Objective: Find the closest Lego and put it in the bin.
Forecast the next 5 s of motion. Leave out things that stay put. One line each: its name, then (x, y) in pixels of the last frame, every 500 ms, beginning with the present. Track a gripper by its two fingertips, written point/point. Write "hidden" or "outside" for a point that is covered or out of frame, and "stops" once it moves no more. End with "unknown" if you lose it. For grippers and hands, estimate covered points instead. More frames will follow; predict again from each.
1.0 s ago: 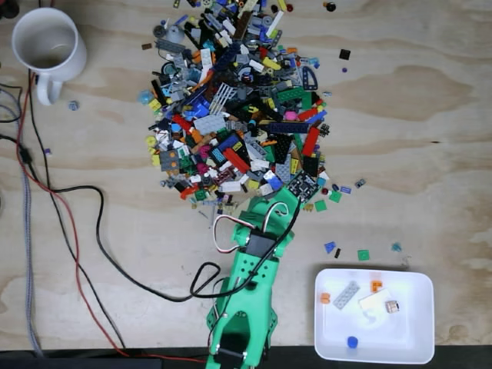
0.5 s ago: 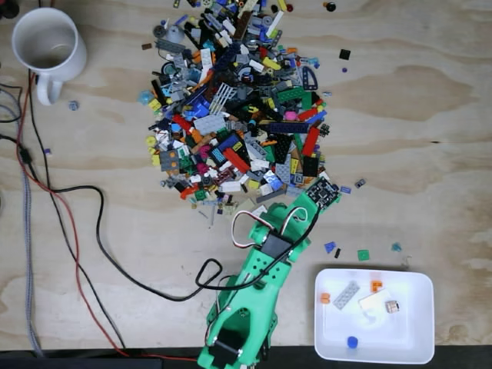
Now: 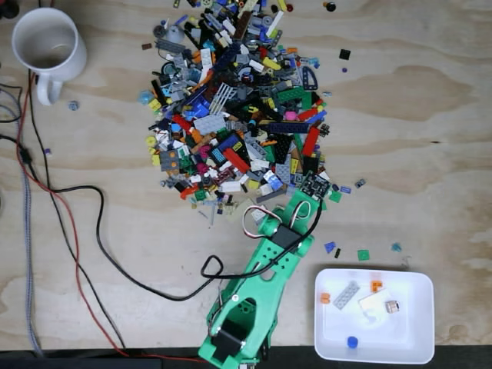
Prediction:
gripper: (288, 241)/(275, 233) (269, 259)/(256, 261) (270, 247)/(256, 249) (278, 242)/(265, 244) (278, 244)/(266, 246) (282, 240)/(270, 242) (283, 237)/(270, 239) (279, 237)/(270, 239) (279, 236)/(273, 237) (314, 195)/(308, 194) (375, 288)/(371, 282)

